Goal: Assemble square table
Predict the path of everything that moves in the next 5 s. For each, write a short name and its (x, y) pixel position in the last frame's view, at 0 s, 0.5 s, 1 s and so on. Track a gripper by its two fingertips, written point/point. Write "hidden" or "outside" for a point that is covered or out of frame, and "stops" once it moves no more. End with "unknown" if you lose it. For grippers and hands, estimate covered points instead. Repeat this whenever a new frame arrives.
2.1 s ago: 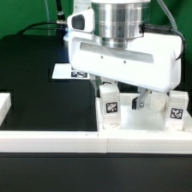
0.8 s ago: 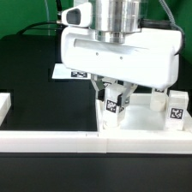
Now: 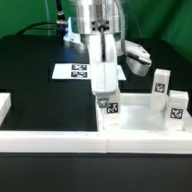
white table leg: (111, 107) (110, 107) (111, 107) (112, 107) (114, 107) (114, 107) (114, 107) (114, 107) (114, 107) (115, 107) (116, 106)
gripper: (103, 99)/(104, 105) (94, 95)/(114, 105) (94, 98)/(130, 103) (98, 99)/(125, 103) (104, 100)/(117, 103) (110, 97)/(110, 103) (112, 96)/(115, 104) (110, 95)/(135, 104) (100, 98)/(136, 102) (107, 99)/(123, 102) (114, 95)/(119, 102)

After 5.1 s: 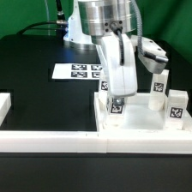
gripper: (116, 96)/(119, 103) (114, 93)/(119, 106) (105, 94)/(132, 104) (94, 102)/(130, 106) (103, 103)/(117, 106) (106, 100)/(110, 106) (111, 100)/(106, 105) (120, 98)/(124, 109) (112, 99)/(130, 109) (104, 103)/(134, 110) (110, 105)/(121, 109)

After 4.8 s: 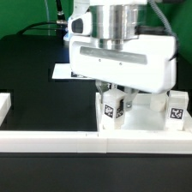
white table leg: (114, 109) (113, 108) (112, 107) (112, 108) (113, 109) (113, 109) (114, 108) (113, 108) (113, 108) (111, 108) (108, 108)
white square tabletop with legs: (145, 115) (144, 114) (143, 113) (144, 113) (144, 113) (144, 113) (144, 113) (144, 112) (144, 110) (142, 112) (140, 113)
gripper: (109, 104)/(126, 109) (113, 103)/(119, 108) (119, 102)/(114, 108) (118, 99)/(124, 109) (107, 100)/(131, 108) (98, 101)/(134, 106) (107, 102)/(121, 105) (109, 99)/(116, 105) (119, 97)/(115, 105) (114, 99)/(108, 107) (118, 95)/(105, 111)

